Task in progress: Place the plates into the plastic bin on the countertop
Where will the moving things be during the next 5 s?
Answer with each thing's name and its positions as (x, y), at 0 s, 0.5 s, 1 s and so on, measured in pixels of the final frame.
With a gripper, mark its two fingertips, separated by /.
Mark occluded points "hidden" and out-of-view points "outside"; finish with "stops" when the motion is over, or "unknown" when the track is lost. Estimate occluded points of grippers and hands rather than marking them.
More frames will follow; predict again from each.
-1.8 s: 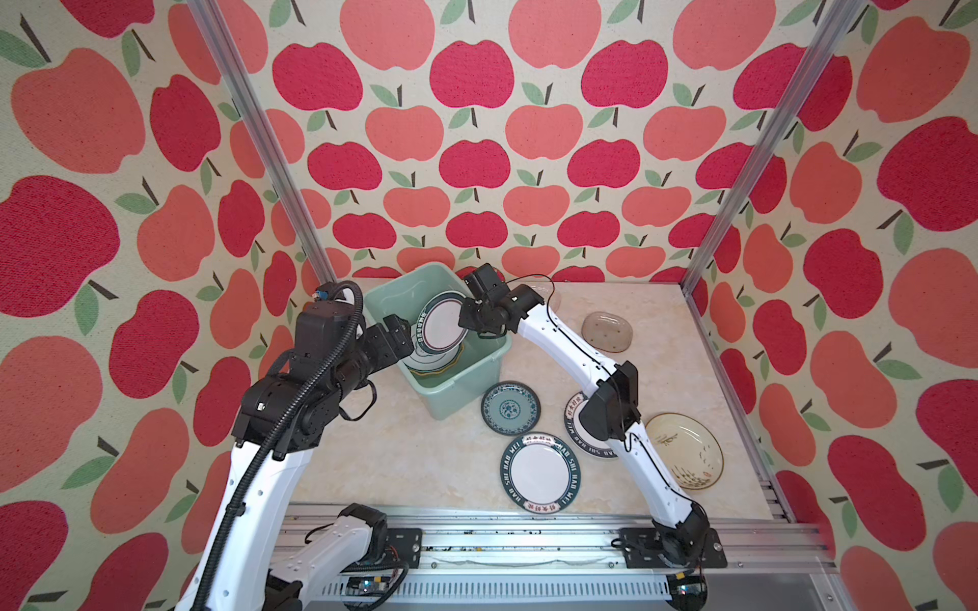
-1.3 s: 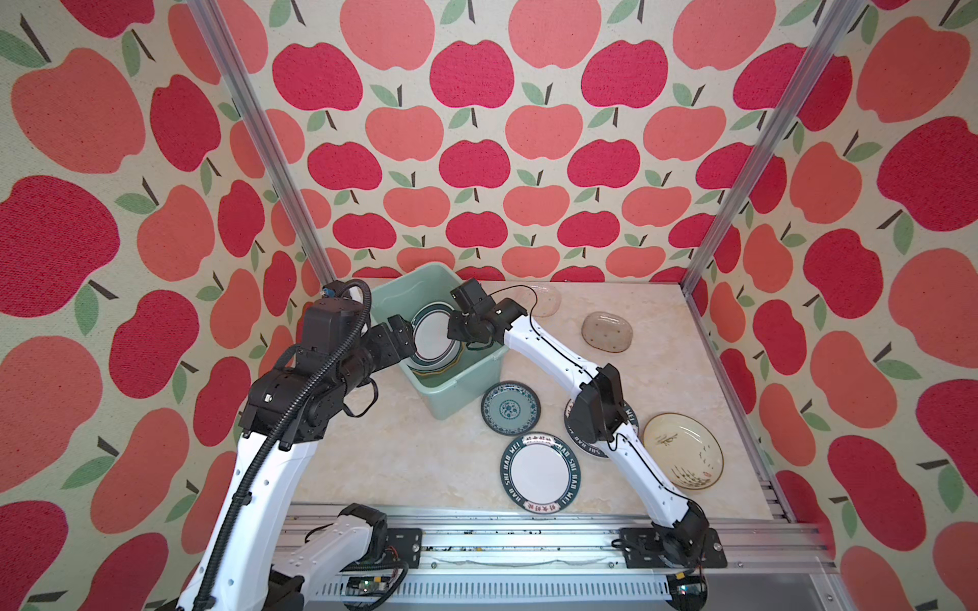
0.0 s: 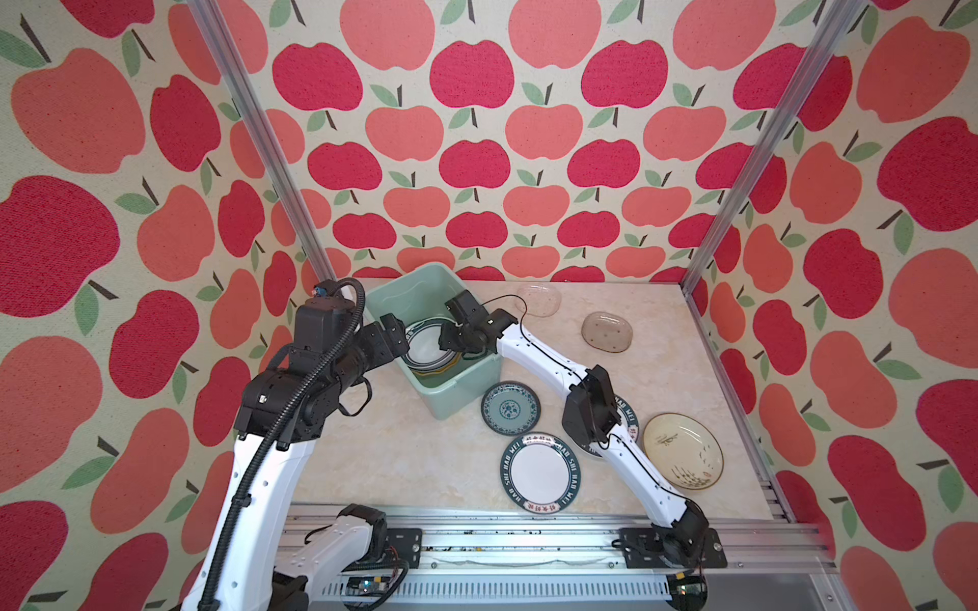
left gripper: (400, 319)/(410, 347) (395, 321)/(405, 349) (392, 322)/(402, 352) (451, 326)/(455, 353) (531, 334)/(534, 362) (568, 350)/(560, 377) (582, 371)/(554, 393) (587, 387)/(553, 407) (583, 395)/(557, 414) (577, 395)/(558, 413) (572, 394)/(558, 410)
right gripper: (439, 333)/(440, 345) (435, 319)/(437, 338) (435, 303)/(438, 325) (515, 316)/(520, 333) (595, 353)/(610, 369) (614, 374)/(637, 391) (614, 387)/(636, 405) stops

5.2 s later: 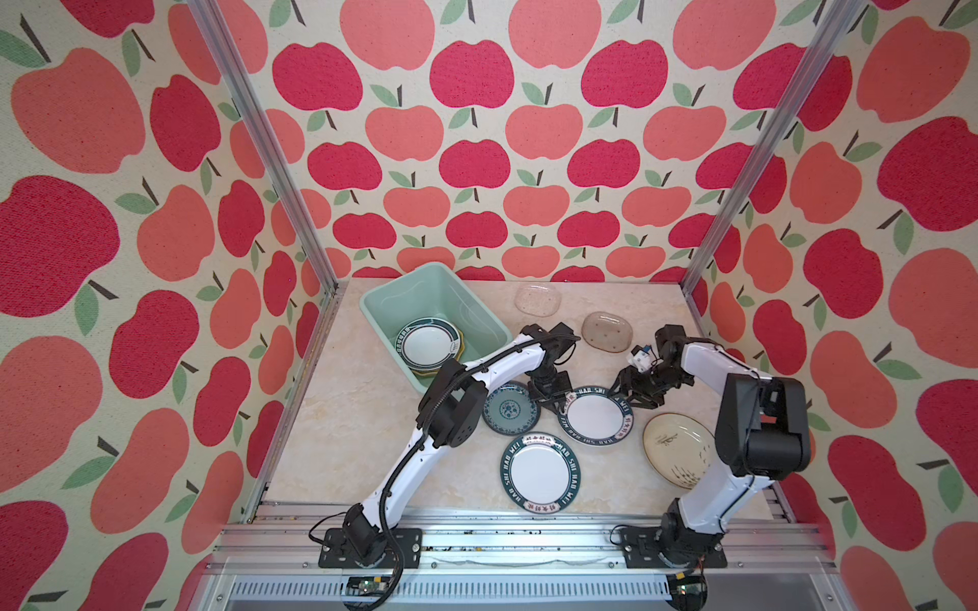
white plate with green lettered rim: (596, 415) (592, 412) (588, 407) (598, 386) (608, 341) (538, 329) (483, 304) (460, 316) (442, 330) (436, 337) (434, 340)
left gripper: (570, 394)/(558, 409) (571, 394)/(558, 409) (573, 394)/(560, 409) (585, 362)/(566, 378) (581, 294)/(578, 322) (491, 296)/(491, 326) (417, 316)/(424, 347) (413, 328)/(421, 358) (414, 336)/(423, 365) (421, 331)/(428, 360) (422, 329)/(428, 358)
right gripper: (614, 390)/(630, 405) (602, 388)/(618, 398) (604, 390)/(617, 397) (619, 370)/(628, 378) (632, 328)/(638, 336) (563, 314)/(569, 322) (505, 289)/(510, 298) (476, 301)/(479, 311) (453, 315)/(454, 325) (447, 321)/(449, 332) (444, 325)/(446, 335)

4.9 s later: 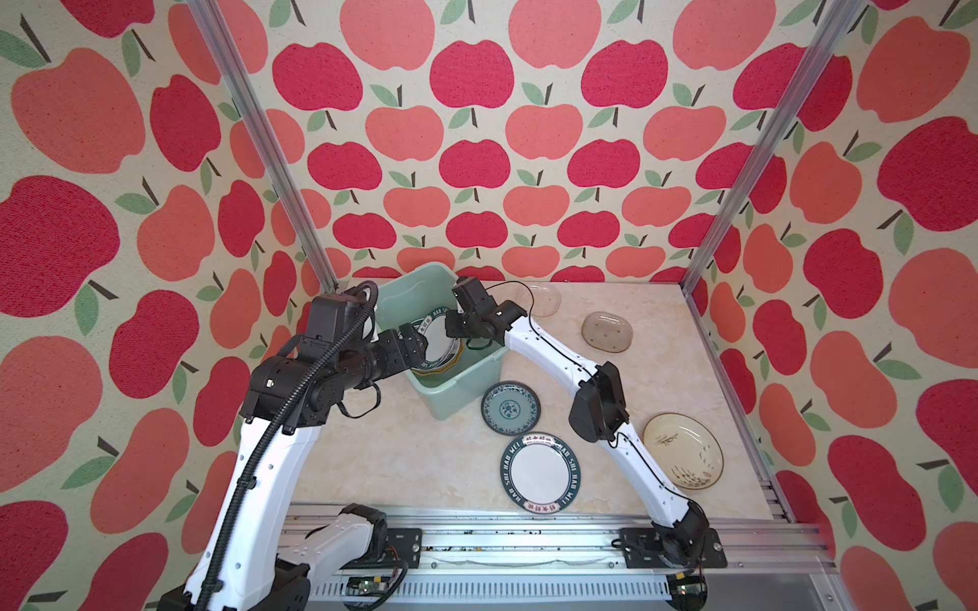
left gripper: (422, 330)/(428, 359) (423, 325)/(429, 354) (423, 324)/(429, 353) (423, 325)/(429, 354) (422, 325)/(429, 354) (417, 323)/(424, 353) (411, 322)/(420, 353) (462, 368)/(462, 396) (521, 419)/(520, 449) (538, 437)/(542, 466) (541, 450)/(525, 480)
right gripper: (445, 324)/(446, 335) (442, 330)/(443, 339) (440, 333)/(441, 344) (435, 333)/(438, 348) (429, 331)/(433, 352) (425, 324)/(430, 346) (426, 304)/(431, 328) (490, 308)/(498, 328) (554, 377)/(566, 392) (569, 408)/(591, 420) (565, 425)/(588, 436)

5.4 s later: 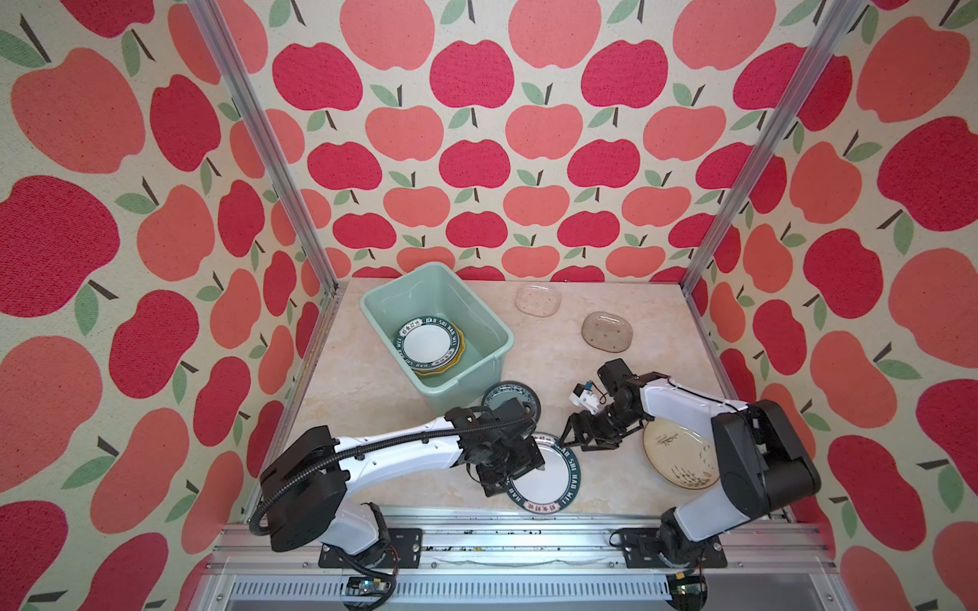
white plate with green lettered rim: (539, 472) (539, 472) (542, 470) (544, 468) (544, 466) (550, 459) (551, 426) (548, 380) (545, 334) (515, 327) (480, 328)
left gripper: (542, 461)/(506, 492) (533, 461)/(498, 498) (533, 460)/(504, 495) (534, 459)/(508, 493) (535, 457)/(509, 492) (541, 448)/(513, 482) (522, 414)/(501, 445) (483, 365)/(475, 395) (445, 317)/(450, 344) (431, 312)/(439, 340) (424, 319)/(433, 346)
right gripper: (561, 438)/(582, 449) (556, 443)/(578, 452) (555, 443)/(574, 450) (556, 442)/(570, 448) (558, 444)/(570, 449) (568, 441)/(578, 446) (572, 413)/(581, 419) (571, 373)/(580, 380) (570, 333)/(578, 341) (539, 323)/(545, 331) (500, 321)/(503, 329)

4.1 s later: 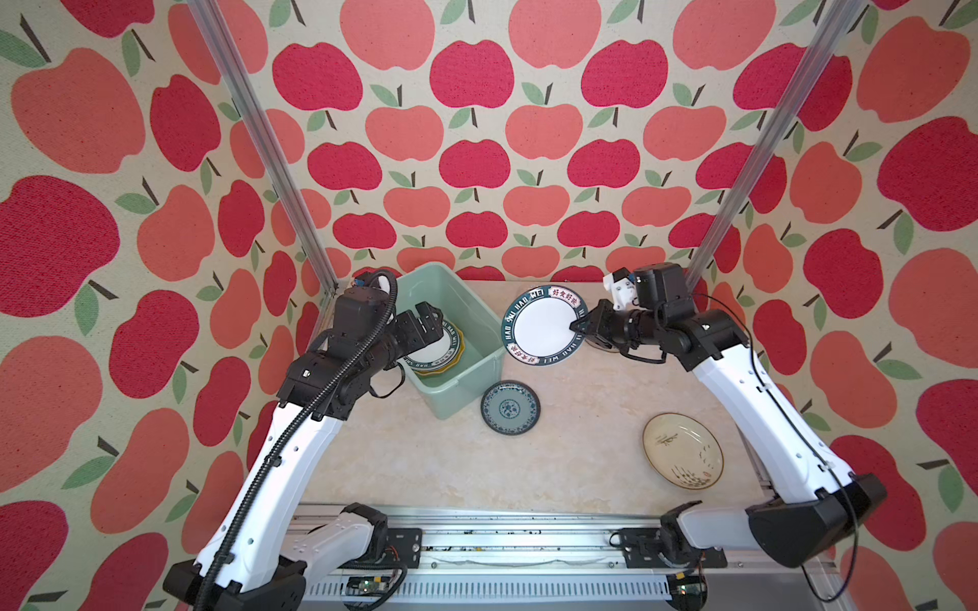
white plate with green lettered rim: (544, 325) (508, 327) (473, 328) (437, 330) (432, 339) stops
left gripper: (437, 307)/(445, 335) (430, 314)/(438, 341) (423, 320)/(431, 348) (416, 327)/(425, 354) (416, 327)/(425, 353) (417, 329)/(425, 354) (418, 334)/(426, 357) (419, 336)/(426, 359) (417, 333)/(425, 358) (414, 326)/(422, 352) (439, 325)/(444, 351)
right gripper: (570, 325)/(578, 333) (531, 323)/(536, 331) (493, 320)/(495, 329) (454, 318)/(454, 327) (448, 327)/(448, 336) (441, 329)/(444, 338) (438, 335)/(440, 347) (434, 338)/(437, 357) (430, 335)/(435, 358) (429, 319)/(435, 343) (473, 308)/(479, 330)

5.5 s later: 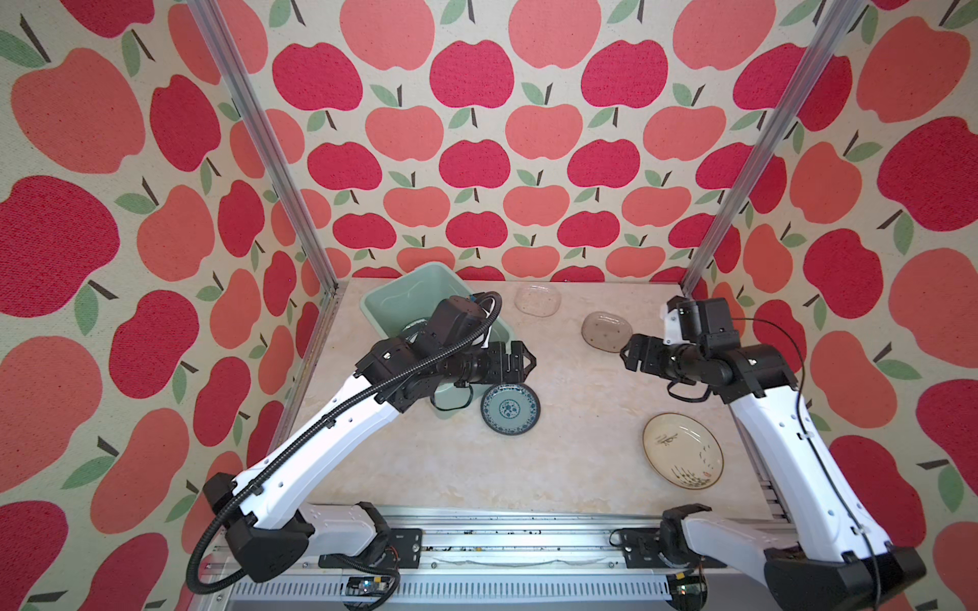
beige plate with plant pattern: (682, 451) (682, 451) (682, 451) (682, 451) (679, 448) (662, 434) (626, 409) (603, 399) stops
left gripper: (532, 351)/(530, 374) (555, 362)/(553, 387) (563, 367)/(561, 393) (559, 367)/(557, 393) (555, 367)/(553, 393) (552, 365)/(550, 391) (554, 362)/(550, 389) (570, 355)/(564, 384) (589, 355)/(581, 382) (592, 366)/(586, 391) (585, 371)/(583, 394)
right gripper: (622, 350)/(628, 368) (668, 405)/(690, 435) (691, 433)/(719, 465) (694, 439)/(720, 469) (691, 438)/(717, 471) (672, 429)/(698, 459) (638, 414)/(661, 430) (622, 408)/(639, 417) (620, 401)/(635, 410) stops

